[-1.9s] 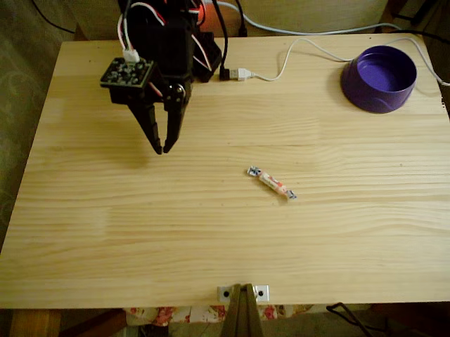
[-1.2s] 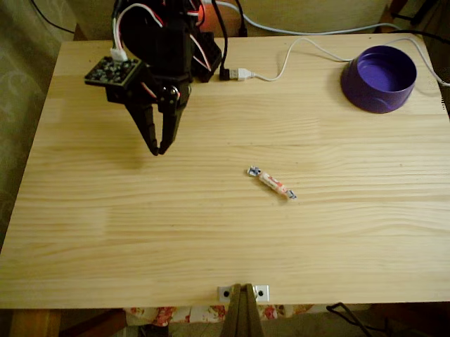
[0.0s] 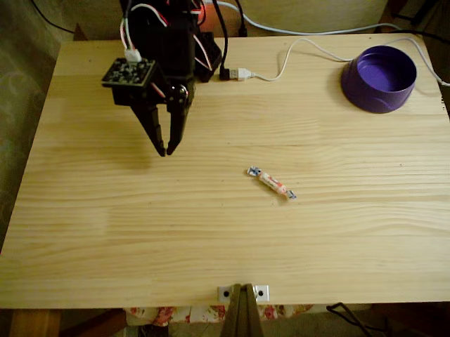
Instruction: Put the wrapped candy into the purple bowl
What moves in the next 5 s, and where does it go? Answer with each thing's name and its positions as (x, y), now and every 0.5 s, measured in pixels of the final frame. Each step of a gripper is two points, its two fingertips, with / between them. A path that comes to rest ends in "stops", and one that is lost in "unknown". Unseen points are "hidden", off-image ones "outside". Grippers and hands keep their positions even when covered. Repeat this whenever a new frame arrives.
gripper: (166, 155)/(168, 155) (161, 159)/(162, 159) (180, 172)/(182, 172) (239, 180)/(241, 179) (265, 176)/(266, 174) (268, 182)/(270, 179) (273, 177)/(286, 161) (262, 198)/(275, 182) (265, 193)/(278, 176) (261, 192)/(275, 177) (263, 192)/(274, 180)

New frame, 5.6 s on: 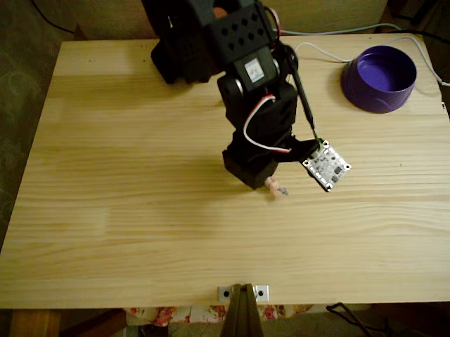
wrapped candy: (264, 178) (305, 140) hidden hidden hidden (417, 29) (417, 33) (395, 60) (380, 77) stops
gripper: (259, 184)/(265, 178) (282, 172)/(291, 166) (368, 23)/(383, 10) outside (447, 6)/outside (414, 49)/(412, 42) (422, 46)/(419, 39) (419, 47)/(414, 34) (422, 43)/(421, 41) (397, 84)/(397, 83) (270, 138)/(272, 137)

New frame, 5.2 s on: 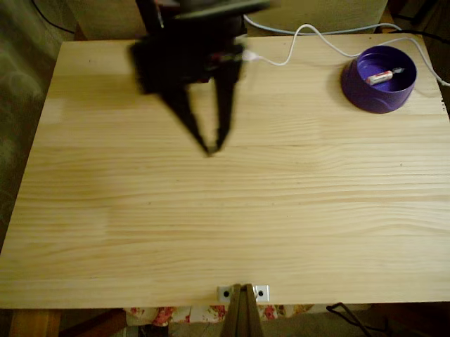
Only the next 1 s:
gripper: (205, 156)/(207, 156) (151, 152)/(152, 152) (156, 151)/(157, 152)

